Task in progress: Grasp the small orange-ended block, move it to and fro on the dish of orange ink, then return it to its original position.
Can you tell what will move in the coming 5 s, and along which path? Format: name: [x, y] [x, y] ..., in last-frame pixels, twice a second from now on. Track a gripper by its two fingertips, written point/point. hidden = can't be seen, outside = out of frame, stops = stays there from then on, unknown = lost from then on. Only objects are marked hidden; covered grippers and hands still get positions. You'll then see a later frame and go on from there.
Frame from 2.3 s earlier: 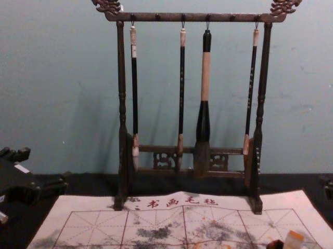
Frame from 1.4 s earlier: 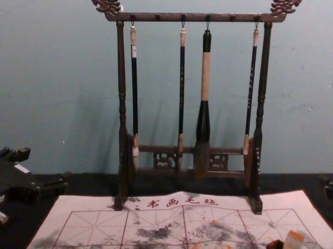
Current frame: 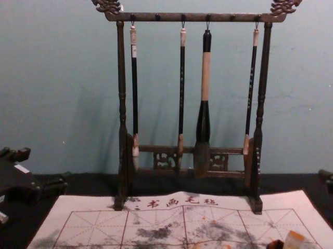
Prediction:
small orange-ended block: [292, 243] [292, 243] [292, 243] [292, 243] [292, 243] [292, 243] [292, 243] [292, 243] [294, 243] [295, 242] [293, 235]
robot's right gripper: [324, 174]/outside [316, 170]/outside [296, 218]/[323, 187] [287, 245]/[312, 213] outside/[305, 225] outside/[305, 225] outside/[302, 227] [288, 244]/[298, 233] [294, 241]/[297, 237] [294, 241]/[297, 237] [295, 227]/[298, 223]

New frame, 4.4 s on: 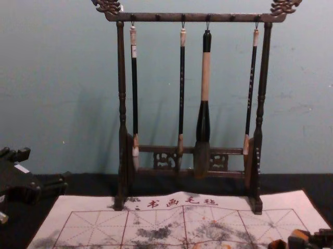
small orange-ended block: [296, 243] [293, 236] [285, 219] [273, 195] [241, 226] [218, 243] hidden hidden [190, 247] [201, 246] [216, 247]
robot's right gripper: [294, 240]/[297, 237] [295, 230]/[298, 227] [297, 199]/[300, 196] [275, 180]/[278, 177] [239, 214]/[241, 209] [213, 246]/[215, 240] outside outside outside outside/[197, 248] outside/[215, 248]

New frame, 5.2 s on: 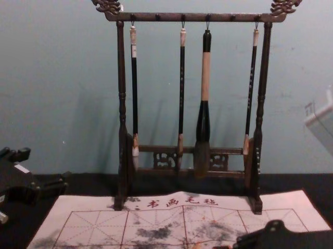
small orange-ended block: [221, 248] hidden hidden hidden [200, 245] [210, 245] hidden hidden hidden [190, 247] [203, 247]
robot's right gripper: outside outside outside outside outside/[193, 248] outside/[209, 247] outside outside outside outside outside/[202, 248]

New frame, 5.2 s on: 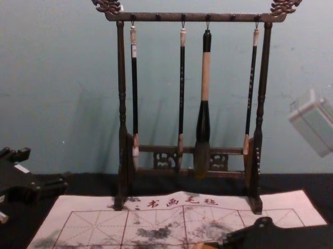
small orange-ended block: [208, 247] hidden hidden [193, 248] [205, 248] [219, 244] [237, 233] [265, 218] [288, 215] [293, 225] [294, 235]
robot's right gripper: outside outside outside outside outside outside [224, 239]/[226, 234] [269, 201]/[272, 197] [291, 203]/[294, 199] [296, 214]/[298, 211] [295, 228]/[297, 224]

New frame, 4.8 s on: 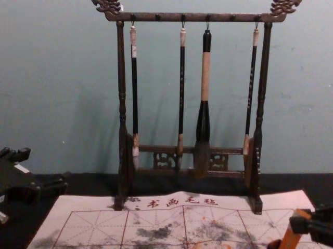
small orange-ended block: [294, 232] [295, 240] [293, 243] stops
robot's right gripper: [295, 222]/[297, 218] [293, 237]/[295, 233] [291, 243]/[293, 239] [291, 243]/[293, 239] [287, 246]/[293, 236] outside/[296, 228] outside/[299, 223] [285, 176]/[316, 156] [314, 208]/outside [317, 218]/outside [317, 217]/outside

